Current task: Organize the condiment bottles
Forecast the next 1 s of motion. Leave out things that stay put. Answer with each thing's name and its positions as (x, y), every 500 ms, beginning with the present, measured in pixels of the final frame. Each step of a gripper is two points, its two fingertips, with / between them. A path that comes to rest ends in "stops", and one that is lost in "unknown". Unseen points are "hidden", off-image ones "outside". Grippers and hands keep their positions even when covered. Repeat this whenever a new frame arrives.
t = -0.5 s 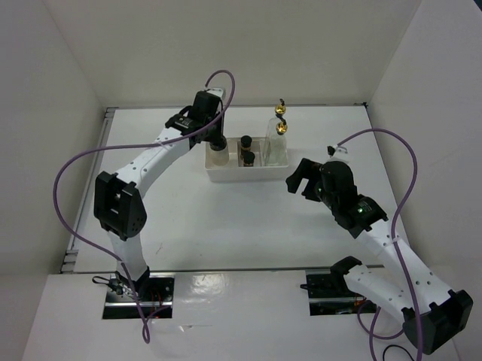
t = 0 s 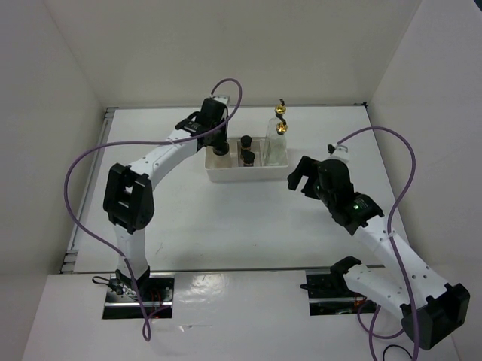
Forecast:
robot's left gripper: (218, 140)/(224, 141) (219, 143)/(226, 144) (210, 135)/(234, 139)
robot's right gripper: (290, 177)/(314, 184) (289, 177)/(313, 184) (294, 168)/(319, 176)

